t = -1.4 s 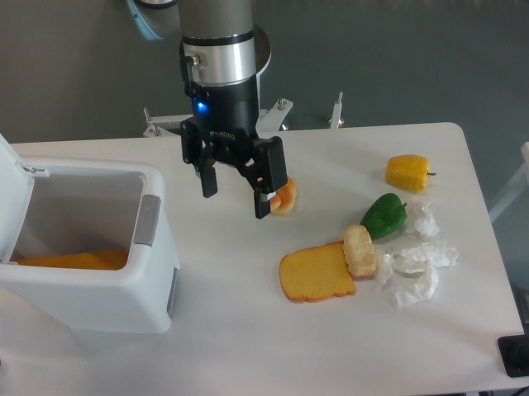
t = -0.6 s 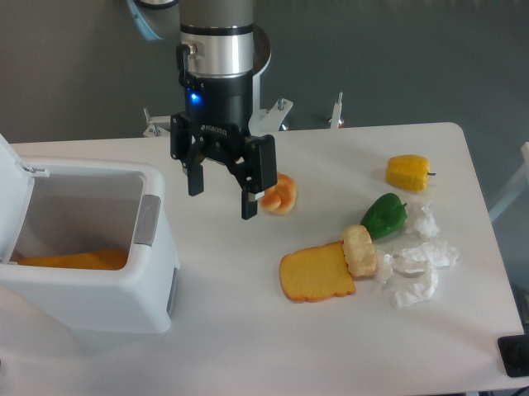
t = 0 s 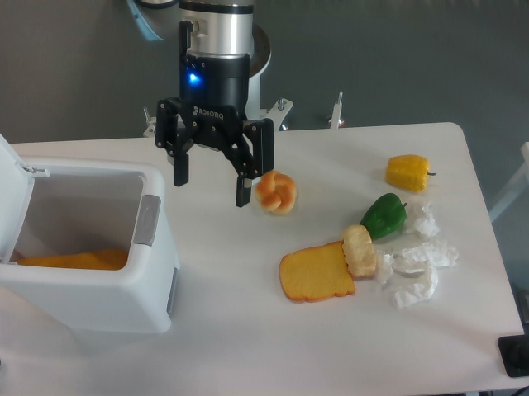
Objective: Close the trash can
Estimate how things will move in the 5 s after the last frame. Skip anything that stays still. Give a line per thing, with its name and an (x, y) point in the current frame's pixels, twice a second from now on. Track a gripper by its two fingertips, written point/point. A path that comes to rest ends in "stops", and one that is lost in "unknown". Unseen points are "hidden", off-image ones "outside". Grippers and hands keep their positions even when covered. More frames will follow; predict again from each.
gripper: (241, 203)/(184, 184) (221, 197)/(150, 182) (156, 193)/(79, 168) (114, 178)/(33, 151) (48, 163)/outside (5, 148)/outside outside outside outside outside outside

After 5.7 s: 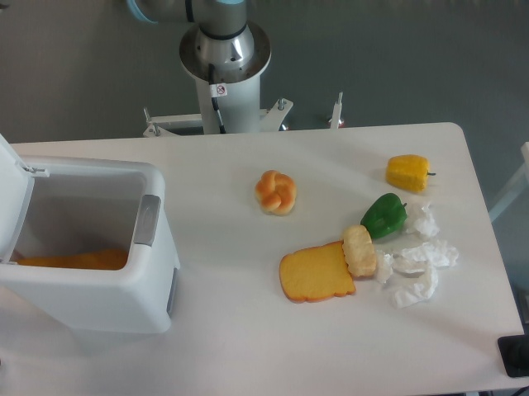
white trash can lid: (10, 195) (10, 195) (10, 194) (10, 191) (11, 186) (15, 188) (30, 195) (45, 202) (55, 208) (59, 211) (62, 212)
gripper: outside outside outside outside outside outside (16, 206)/outside (43, 224)/outside (73, 231)/(18, 192) (85, 233)/(30, 194) (92, 231)/(37, 193)

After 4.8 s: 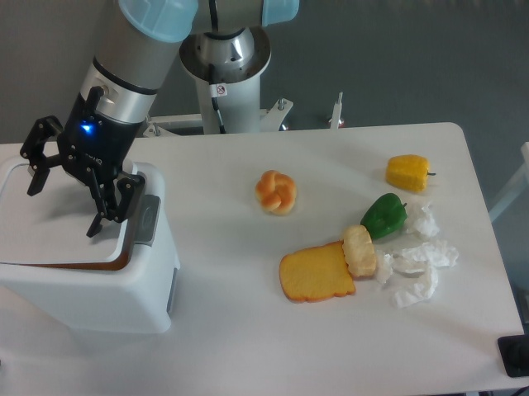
gripper: (91, 232)/(36, 194) (96, 228)/(41, 191) (101, 225)/(46, 189) (106, 222)/(51, 187) (108, 222)/(54, 187) (111, 221)/(57, 187) stops

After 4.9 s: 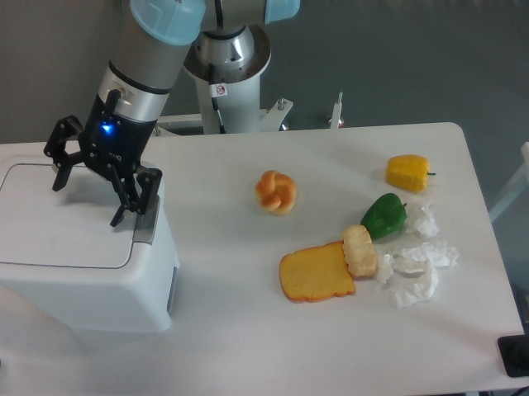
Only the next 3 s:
gripper: (114, 223)/(61, 189) (113, 222)/(60, 188) (128, 221)/(72, 188) (167, 219)/(106, 189) (228, 215)/(170, 193) (279, 197)/(237, 175) (299, 171)/(263, 145)

